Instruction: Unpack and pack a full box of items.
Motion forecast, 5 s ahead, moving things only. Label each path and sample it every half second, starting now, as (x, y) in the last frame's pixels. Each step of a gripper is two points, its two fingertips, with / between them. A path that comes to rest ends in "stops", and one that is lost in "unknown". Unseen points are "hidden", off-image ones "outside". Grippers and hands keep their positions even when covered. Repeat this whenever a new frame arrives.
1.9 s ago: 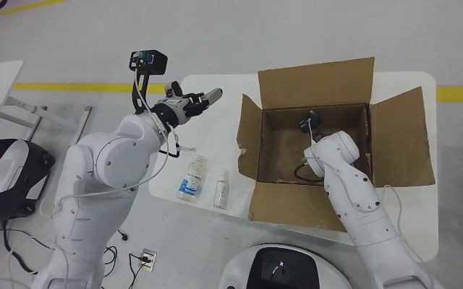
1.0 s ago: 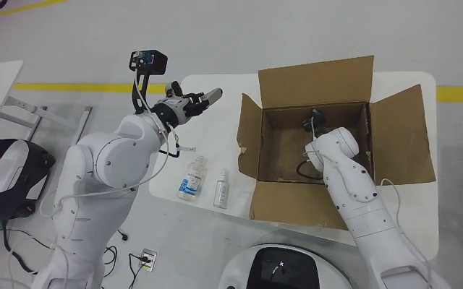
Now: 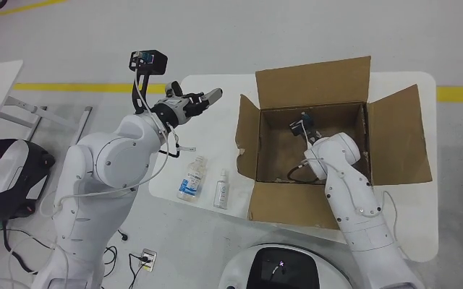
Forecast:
green-handled adjustable wrench: hidden hidden hidden hidden hidden hidden (365, 142) (381, 140) (437, 135) hidden (443, 220)
right gripper: (324, 150)/(339, 146) (322, 150)/(335, 146) (325, 150)/(333, 148) (327, 150)/(333, 148) (330, 148)/(337, 146) (341, 148)/(349, 145) (361, 145)/(369, 143) (376, 143)/(385, 142) (432, 138)/(441, 138) outside (439, 223)/(448, 220)

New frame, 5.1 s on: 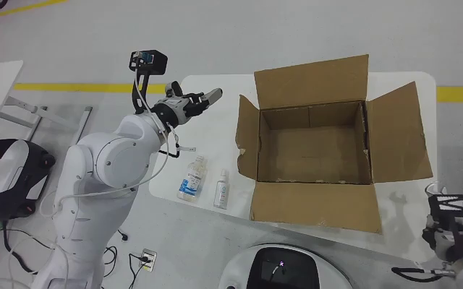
green-handled adjustable wrench: (443, 220) (417, 231) (409, 233) hidden hidden (406, 234) stops
left gripper: (221, 91)/(197, 98) (221, 91)/(197, 98) (221, 91)/(197, 98) (221, 91)/(197, 98) (221, 91)/(197, 98) (221, 91)/(197, 98) (221, 91)/(197, 98) (221, 91)/(197, 98) (222, 127)/(196, 127) (220, 161)/(193, 156) (214, 179)/(189, 174)
right gripper: (439, 223)/(448, 220) (413, 235)/(421, 233) (405, 237)/(413, 235) (398, 237)/(417, 235) (418, 221)/(438, 221) (450, 200)/(462, 204) (458, 201)/(462, 204) (452, 193)/(462, 193) (450, 189)/(462, 189) stops

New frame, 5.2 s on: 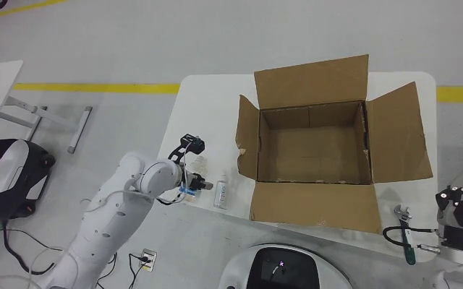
water bottle with blue label: (192, 180) (192, 180) (192, 180) (188, 166) (183, 152) (179, 138) (178, 128) (208, 123) (259, 121) (299, 137) (299, 137)
left gripper: (212, 186)/(187, 181) (207, 187)/(186, 182) (203, 187)/(184, 183) (197, 173)/(181, 170) (192, 159)/(177, 156) (187, 144)/(173, 143) (187, 135)/(173, 135) (217, 133)/(201, 132) (267, 137)/(246, 134) (306, 148)/(289, 145) (306, 148)/(289, 145)

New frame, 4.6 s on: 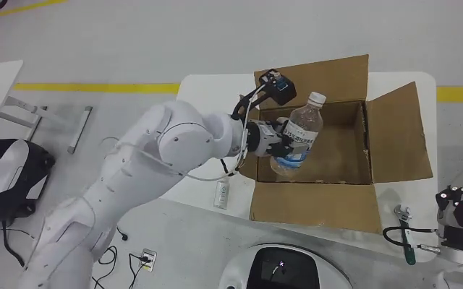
water bottle with blue label: (299, 137) (299, 137) (303, 147) (299, 147) (294, 149) (290, 154) (294, 155) (310, 158) (310, 158) (305, 158) (305, 158)
left gripper: (306, 147)/(289, 144) (306, 148)/(289, 145) (312, 153)/(294, 150) (307, 151)/(290, 148) (303, 150)/(286, 148) (299, 152)/(281, 152) (301, 152)/(280, 151) (319, 145)/(287, 144) (330, 138)/(298, 135) (313, 139)/(281, 135) (291, 142)/(258, 135)

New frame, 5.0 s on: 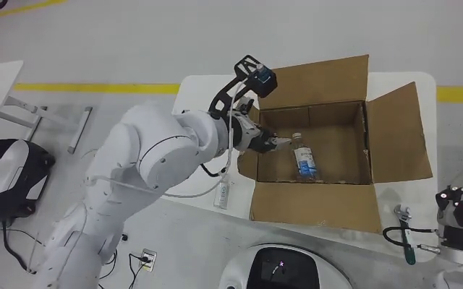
small clear spray bottle: (222, 191) (222, 191) (222, 191) (222, 191) (223, 191) (223, 191) (222, 189) (213, 153) (230, 102) (264, 112) (300, 138)
left gripper: (291, 142)/(258, 135) (266, 169)/(237, 161) (241, 195)/(216, 187) (230, 203)/(209, 197) (230, 200)/(213, 196) (229, 197)/(216, 195) (227, 194)/(215, 192) (219, 164)/(207, 161) (236, 117)/(222, 114) (269, 126)/(255, 122) (305, 148)/(292, 144)

